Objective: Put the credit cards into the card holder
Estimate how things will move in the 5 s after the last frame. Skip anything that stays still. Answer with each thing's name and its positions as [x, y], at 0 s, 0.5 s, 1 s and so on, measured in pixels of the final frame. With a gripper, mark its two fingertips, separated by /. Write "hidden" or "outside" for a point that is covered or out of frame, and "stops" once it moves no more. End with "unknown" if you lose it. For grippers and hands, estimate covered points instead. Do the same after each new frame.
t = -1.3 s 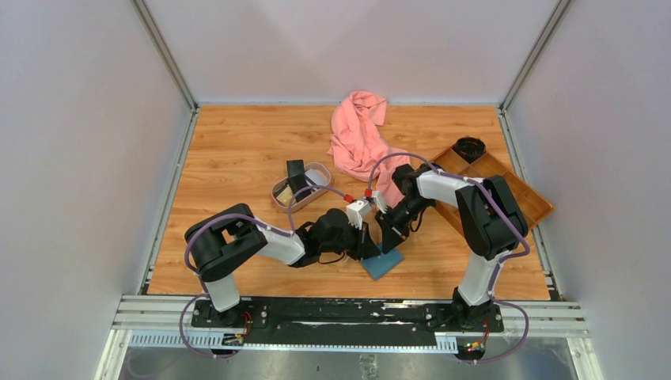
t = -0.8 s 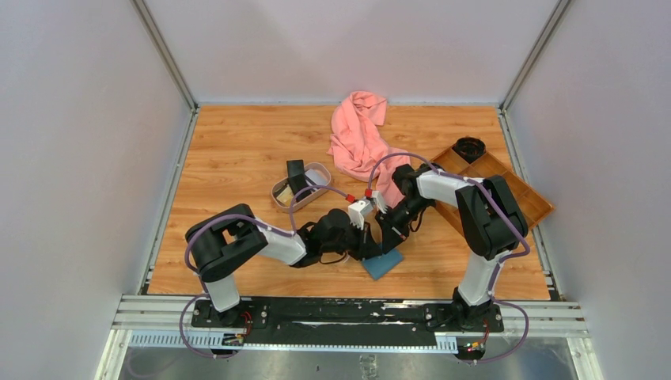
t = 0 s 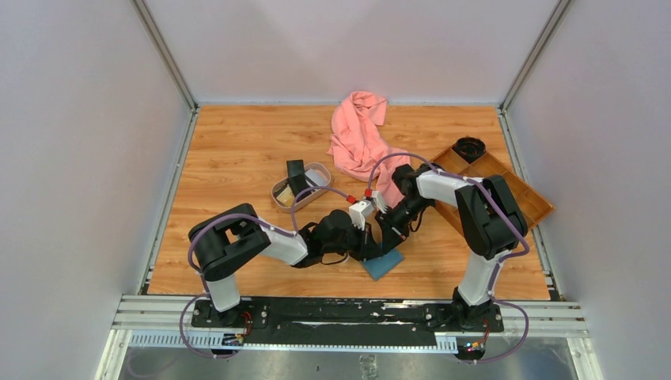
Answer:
robot's left gripper: [383, 253]/[383, 253] [383, 254]/[383, 254] [384, 255]/[384, 255] [381, 260]/[381, 260] [380, 259]/[380, 259] [379, 258]/[379, 258] [379, 258]/[379, 258] [378, 259]/[378, 259] [375, 257]/[376, 257] [344, 215]/[363, 224] [270, 156]/[302, 171]
robot's right gripper: [383, 252]/[383, 252] [383, 252]/[383, 252] [383, 252]/[383, 252] [383, 252]/[383, 252] [383, 252]/[383, 252] [379, 250]/[379, 250] [377, 253]/[377, 253] [377, 255]/[377, 255] [376, 252]/[376, 252] [407, 212]/[413, 194] [430, 166]/[458, 141]

